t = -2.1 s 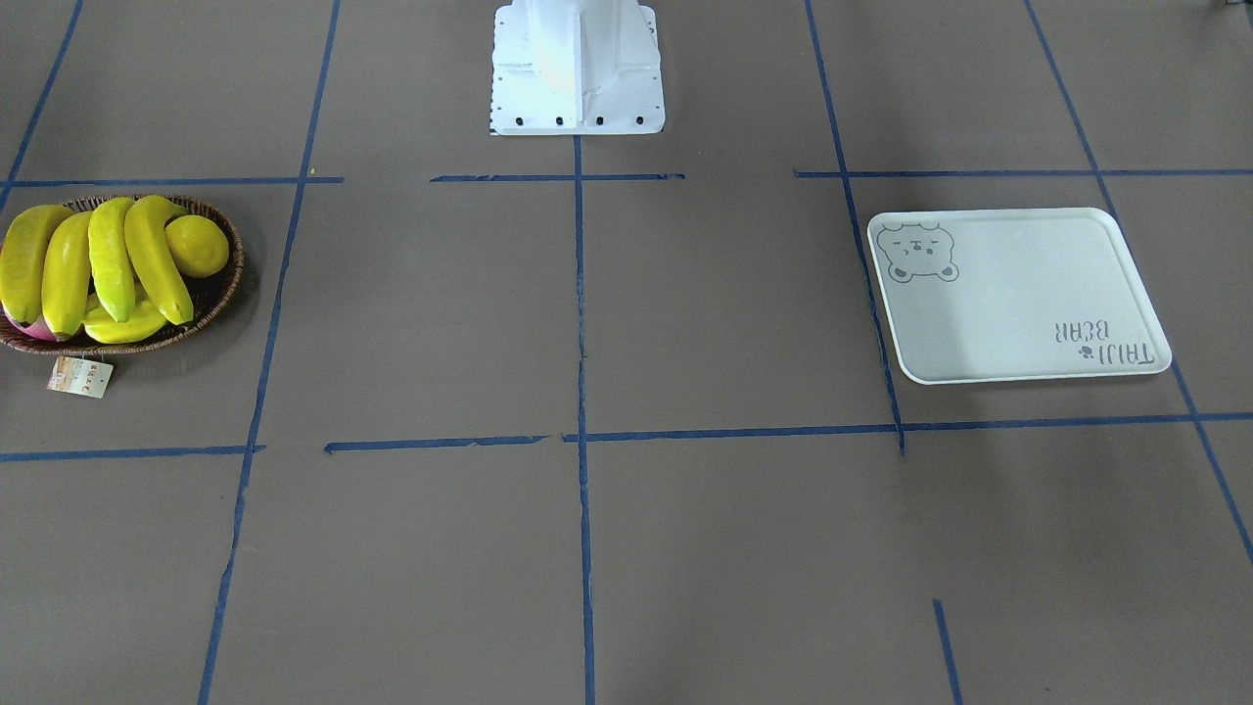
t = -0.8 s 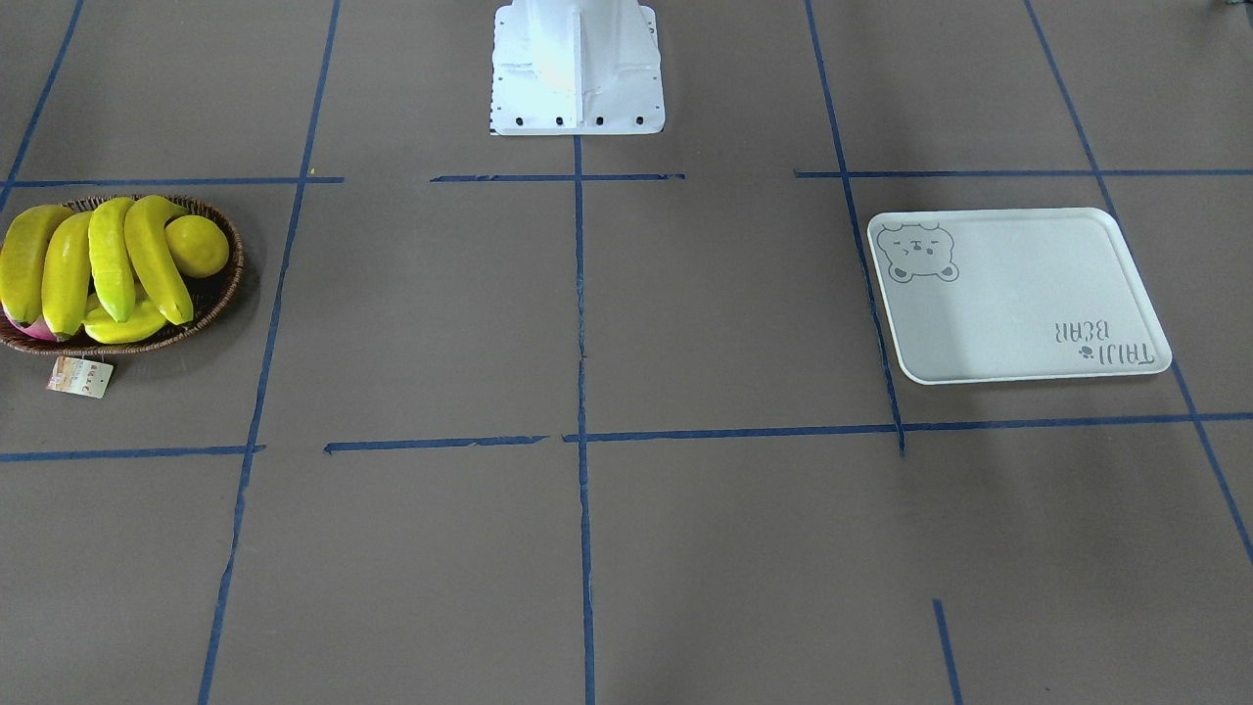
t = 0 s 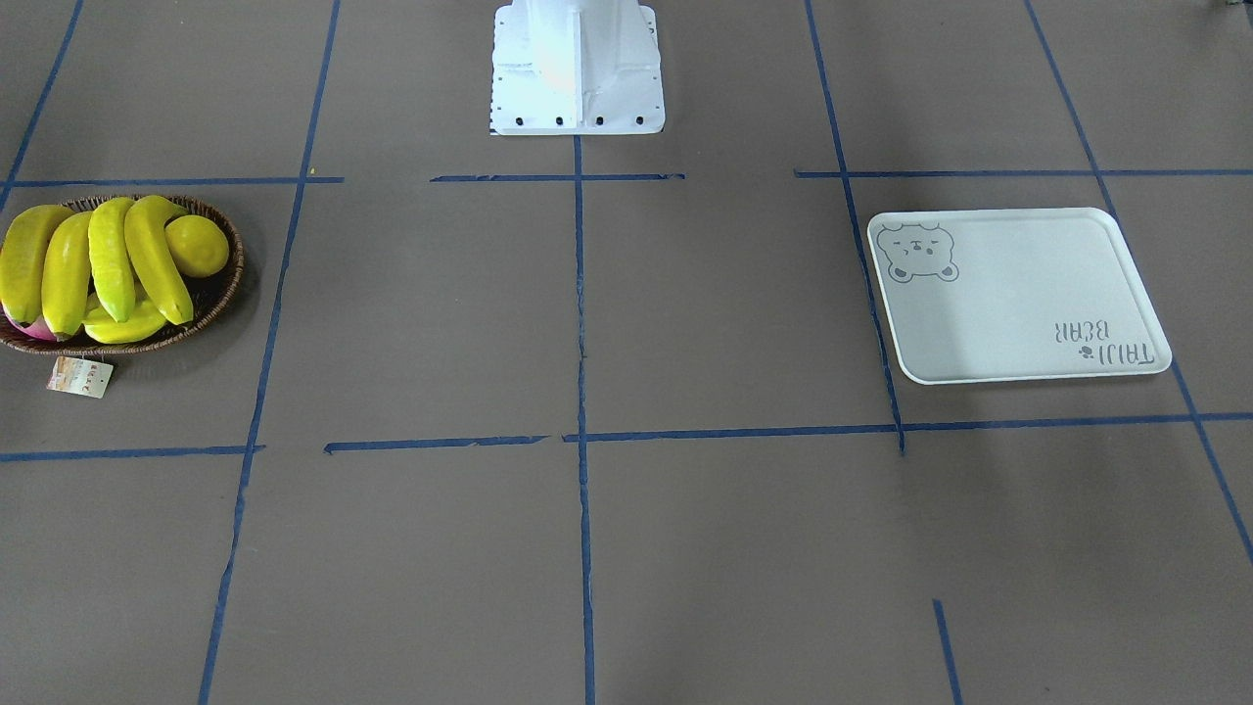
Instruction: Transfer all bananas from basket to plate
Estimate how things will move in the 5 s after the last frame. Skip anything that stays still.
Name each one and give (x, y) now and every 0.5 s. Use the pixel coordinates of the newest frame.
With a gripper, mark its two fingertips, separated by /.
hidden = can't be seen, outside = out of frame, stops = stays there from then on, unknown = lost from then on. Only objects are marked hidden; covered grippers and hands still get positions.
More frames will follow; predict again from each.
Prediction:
dark yellow banana: (27, 259) (27, 259) (27, 259) (27, 259) (27, 259) (27, 259) (25, 259) (23, 259) (23, 259) (18, 247) (8, 206)
robot's right gripper: outside outside outside (33, 217)/outside (46, 228)/outside (52, 226)/outside (47, 227)/outside (47, 227)/outside (54, 227)/(1, 233) (49, 231)/(17, 234) (19, 210)/outside

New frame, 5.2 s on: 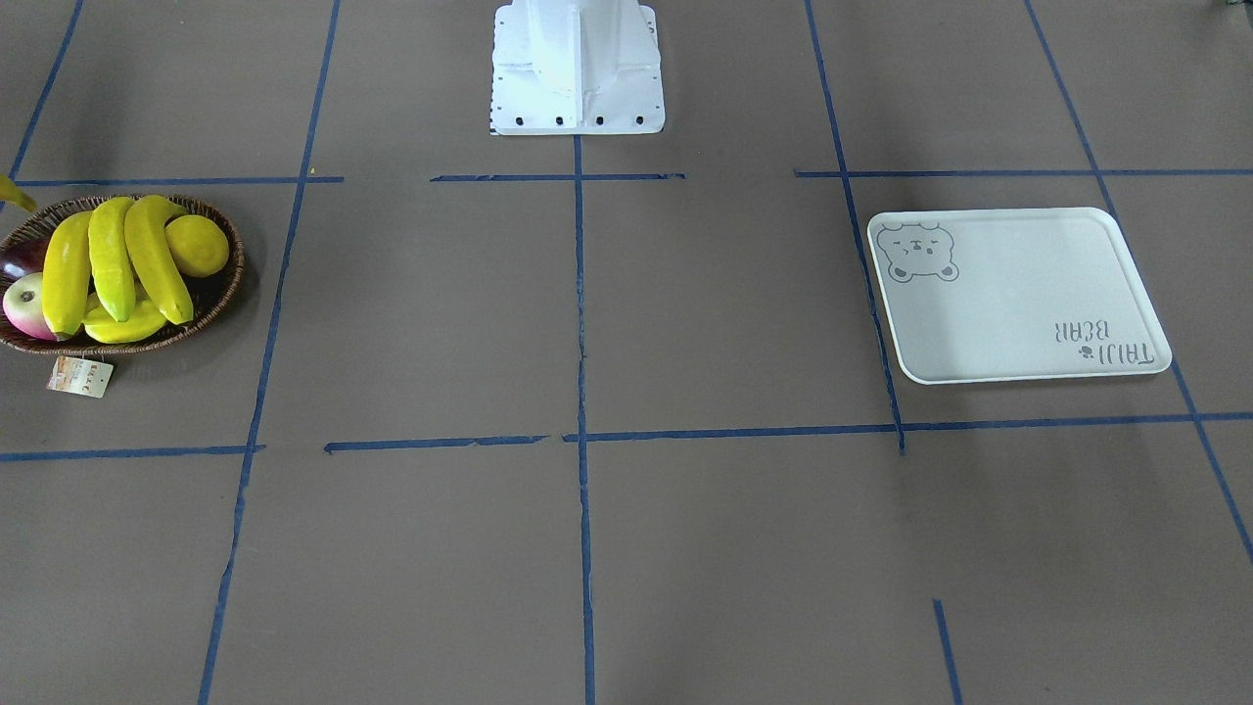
dark yellow banana: (4, 192) (59, 231) (113, 271) (168, 310) (315, 267) (470, 217) (528, 199) (541, 195) (555, 191) (561, 190) (578, 198)
robot's left gripper: outside outside (1251, 291)/(1187, 282) (979, 342)/(916, 336) (821, 328)/(764, 318) (694, 273)/(634, 254) (616, 224)/(553, 197) (593, 212)/(529, 183) (575, 206)/(515, 179) (567, 206)/(520, 186) (554, 205)/(531, 195)
robot's right gripper: outside outside outside (180, 271)/(143, 280) (426, 227)/(397, 237) (528, 173)/(501, 188) (552, 159)/(524, 175) (573, 144)/(546, 161) (579, 141)/(552, 158) (579, 140)/(552, 158) (589, 122)/(529, 161)

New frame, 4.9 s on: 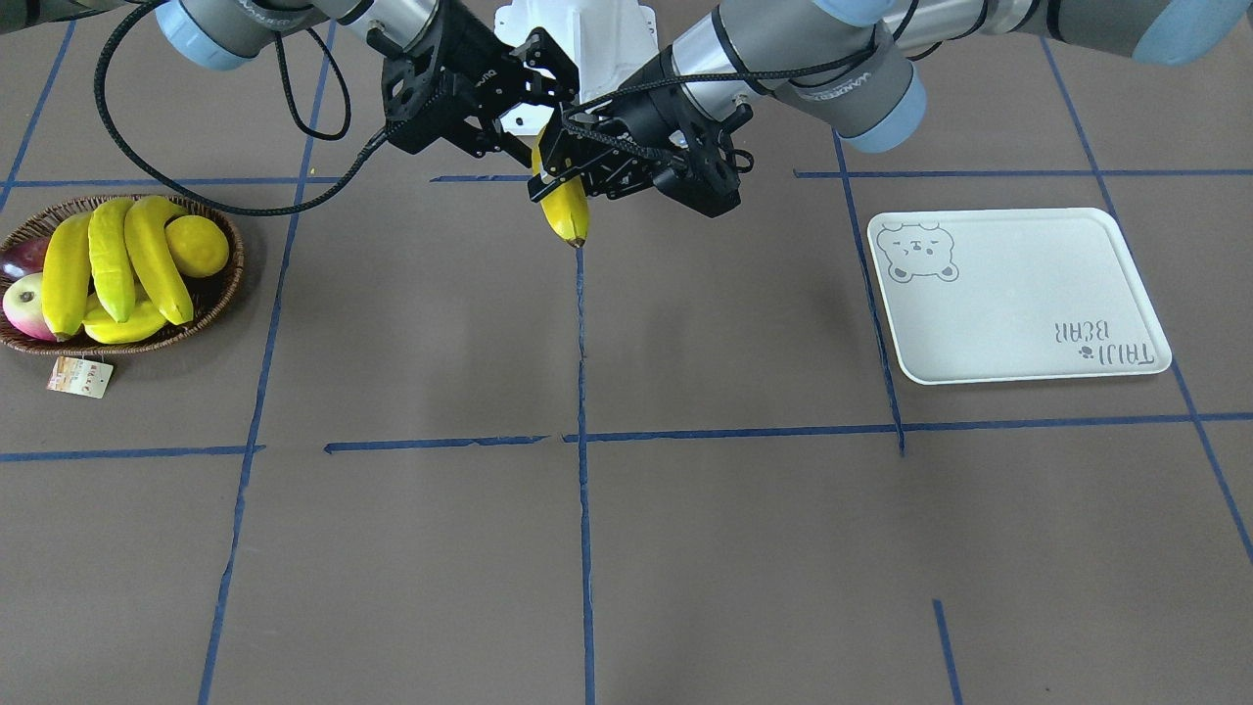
dark yellow banana: (562, 190) (638, 230) (760, 271) (956, 305) (1063, 293) (1114, 288) (1114, 288) (1101, 288) (1089, 294) (1079, 303) (1077, 305)
robot's left gripper: (554, 204)/(531, 195) (572, 222)/(549, 215) (756, 309)/(737, 311) (977, 333)/(958, 337) (1097, 313)/(1076, 317) (1120, 315)/(1099, 320) (1115, 314)/(1094, 319) (1097, 313)/(1077, 317) (1107, 307)/(1059, 315) (1094, 287)/(1034, 293) (1073, 281)/(1011, 288)
robot's right gripper: (586, 129)/(538, 161) (589, 110)/(524, 153) (531, 123)/(465, 167) (428, 191)/(359, 219) (331, 243)/(258, 263) (300, 256)/(226, 273) (297, 257)/(223, 274) (294, 258)/(220, 274) (283, 260)/(208, 275) (157, 260)/(73, 275) (91, 234)/(4, 247)

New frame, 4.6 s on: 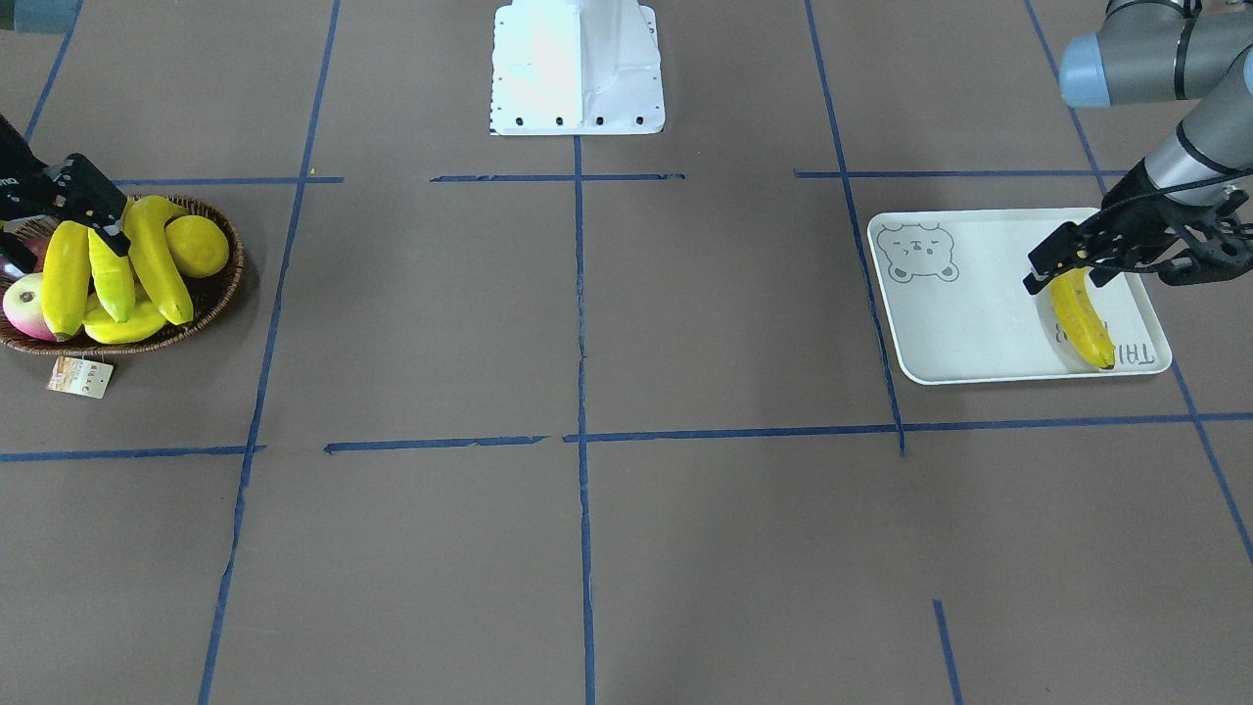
robot's left gripper: (1089, 283)/(1029, 289) (1064, 281)/(1002, 289) (1021, 281)/(960, 288) (1011, 282)/(950, 289) (1000, 283)/(939, 290) stops
robot's right gripper: (128, 253)/(43, 268) (86, 230)/(0, 243) (77, 219)/outside (71, 222)/(5, 229) (78, 222)/(24, 230) (81, 229)/(30, 237) (85, 238)/(34, 246) (89, 238)/(38, 245) (95, 237)/(45, 244) (96, 237)/(55, 244) (92, 236)/(62, 242)

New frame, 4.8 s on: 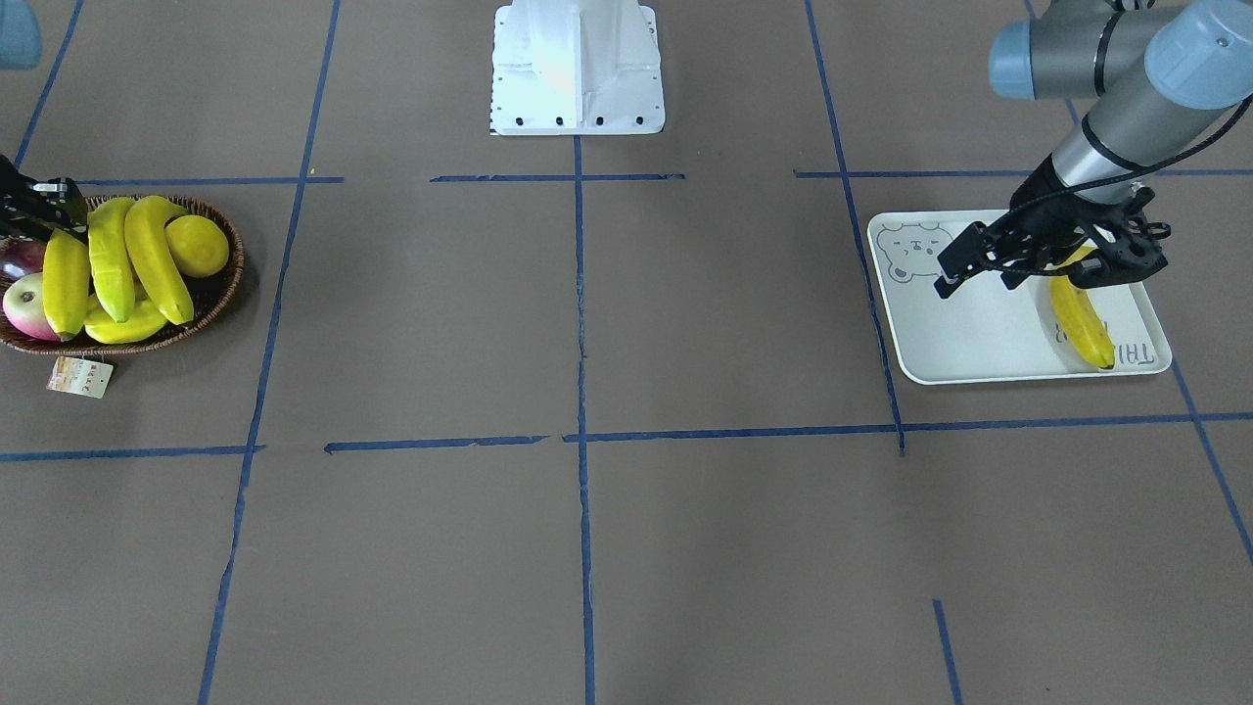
bright yellow banana: (67, 272) (46, 244) (26, 216) (5, 188) (141, 194) (289, 202) (413, 197) (501, 171) (555, 155) (567, 150) (570, 147)
robot's left gripper: (1001, 285)/(940, 293) (1001, 285)/(940, 292) (997, 283)/(937, 290) (989, 278)/(929, 285) (957, 275)/(896, 280) (821, 255)/(762, 255) (724, 225)/(665, 208) (651, 205)/(594, 179) (605, 188)/(548, 160) (589, 179)/(533, 151) (579, 176)/(531, 153)
robot's right gripper: (91, 239)/(62, 244) (81, 227)/(52, 233) (26, 210)/outside outside outside (250, 190)/(223, 203) (458, 152)/(431, 169) (538, 128)/(511, 147) (577, 110)/(550, 129) stops

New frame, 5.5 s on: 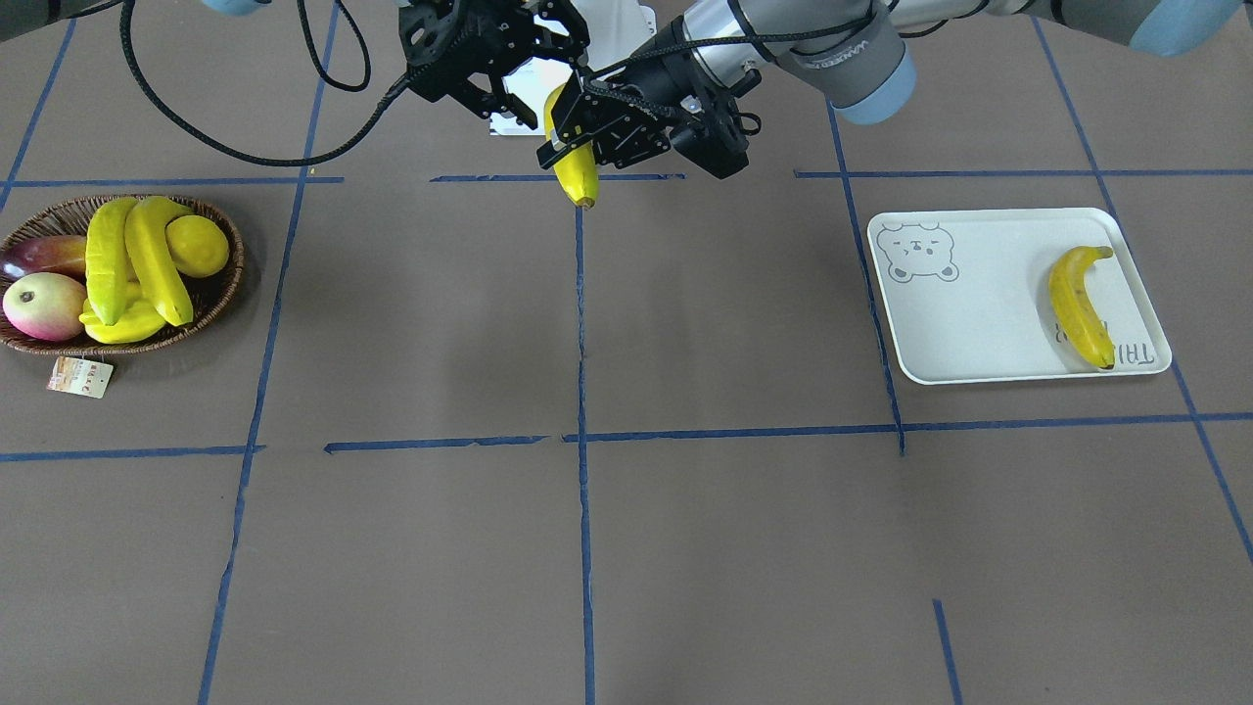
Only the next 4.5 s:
bright yellow banana: (570, 145) (598, 171) (728, 204) (872, 237) (1006, 270) (1026, 289) (1038, 300) stops
robot's left gripper: (562, 173)/(539, 162) (585, 194)/(562, 186) (759, 252)/(735, 254) (946, 280)/(923, 287) (1013, 297)/(990, 306) (1040, 309)/(1015, 317) (1086, 304)/(1021, 320) (1053, 290)/(986, 300) (965, 280)/(903, 292) (914, 273)/(853, 285)
robot's right gripper: (593, 86)/(541, 123) (591, 66)/(526, 114) (521, 112)/(453, 151) (440, 163)/(371, 192) (405, 181)/(337, 205) (403, 180)/(335, 205) (390, 181)/(321, 205) (289, 202)/(218, 217) (170, 200)/(93, 213) (120, 205)/(44, 217)

